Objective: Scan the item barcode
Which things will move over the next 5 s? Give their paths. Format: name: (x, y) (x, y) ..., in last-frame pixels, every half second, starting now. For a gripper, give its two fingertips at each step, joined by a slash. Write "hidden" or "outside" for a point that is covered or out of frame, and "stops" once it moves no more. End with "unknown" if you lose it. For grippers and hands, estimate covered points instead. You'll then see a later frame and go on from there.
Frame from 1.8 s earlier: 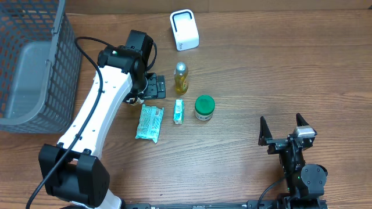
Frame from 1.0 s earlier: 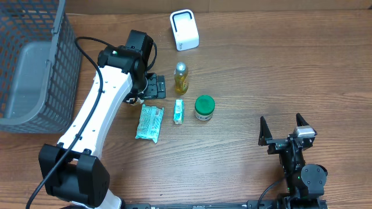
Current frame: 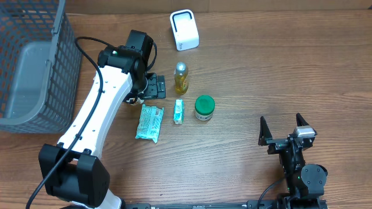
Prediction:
robot's right gripper: (263, 118)/(294, 114) (264, 117)/(295, 113) (258, 119)/(289, 112) (270, 121)/(307, 108) (269, 97)/(304, 87) (259, 79)/(289, 76) (252, 82)/(280, 82) (255, 77)/(283, 83) (246, 75)/(276, 88) (246, 72)/(274, 89) (247, 72)/(275, 90)

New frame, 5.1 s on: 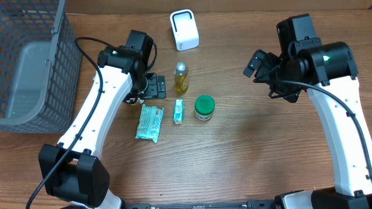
robot's right gripper: (247, 73)/(275, 91) (247, 74)/(275, 92) (247, 76)/(274, 97) (227, 81)/(252, 104) (202, 87)/(227, 106) (199, 92)/(223, 109) (198, 95)/(221, 111) (195, 99)/(218, 113) stops

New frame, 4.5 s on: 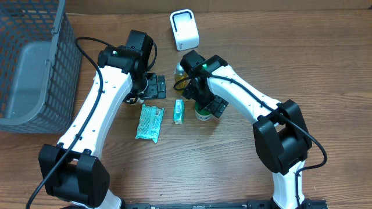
robot's right gripper: (193, 99)/(215, 114) (194, 99)/(216, 113) (194, 99)/(216, 113) (199, 104)/(216, 115) (197, 103)/(215, 115) (200, 106)/(213, 114) (201, 109)/(216, 114) (201, 113)/(219, 112) (197, 115)/(223, 112) (199, 114)/(218, 115) (201, 113)/(218, 114)

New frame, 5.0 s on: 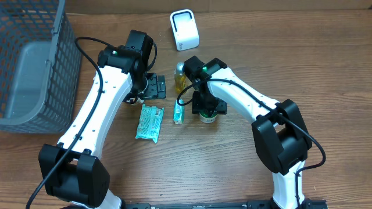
robot's left gripper: (130, 98)/(159, 94) (130, 98)/(159, 94) (130, 98)/(159, 94) (129, 98)/(159, 95) (120, 91)/(149, 98) (129, 73)/(158, 76) (92, 77)/(120, 70) stops
robot's right gripper: (201, 113)/(218, 114) (195, 110)/(222, 110) (214, 85)/(240, 92) (234, 78)/(259, 88) (233, 77)/(258, 88) (233, 77)/(258, 88) (233, 77)/(258, 88) (233, 77)/(258, 88) (233, 77)/(258, 88) (230, 79)/(255, 91) (217, 83)/(241, 94)

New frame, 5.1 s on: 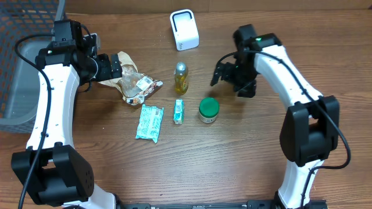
white jar with green lid: (209, 110) (209, 110) (209, 110) (208, 110) (208, 110) (208, 110) (208, 111) (208, 114) (210, 122) (211, 129) (206, 133)
robot's right gripper: (212, 85)/(236, 96) (198, 100)/(224, 106) (199, 107)/(225, 113) (192, 110)/(218, 116) (193, 109)/(219, 116) (196, 109)/(220, 116) (199, 111)/(218, 116) (201, 113)/(218, 118) (207, 116)/(222, 121) (205, 129)/(220, 137) (197, 133)/(212, 143)

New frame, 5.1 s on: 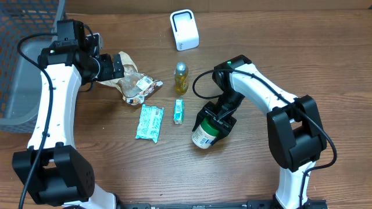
white jar with green lid: (205, 134) (202, 135) (200, 135) (198, 134) (197, 132) (200, 127) (207, 118) (208, 89) (201, 30) (193, 7) (184, 6)
robot's right gripper: (196, 133)/(211, 144) (192, 133)/(206, 145) (191, 133)/(205, 146) (189, 131)/(202, 145) (186, 129)/(199, 143) (188, 125)/(202, 137) (200, 116)/(214, 125) (203, 91)/(217, 97) (197, 41)/(214, 41) (188, 3)/(206, 2) (179, 5)/(195, 4)

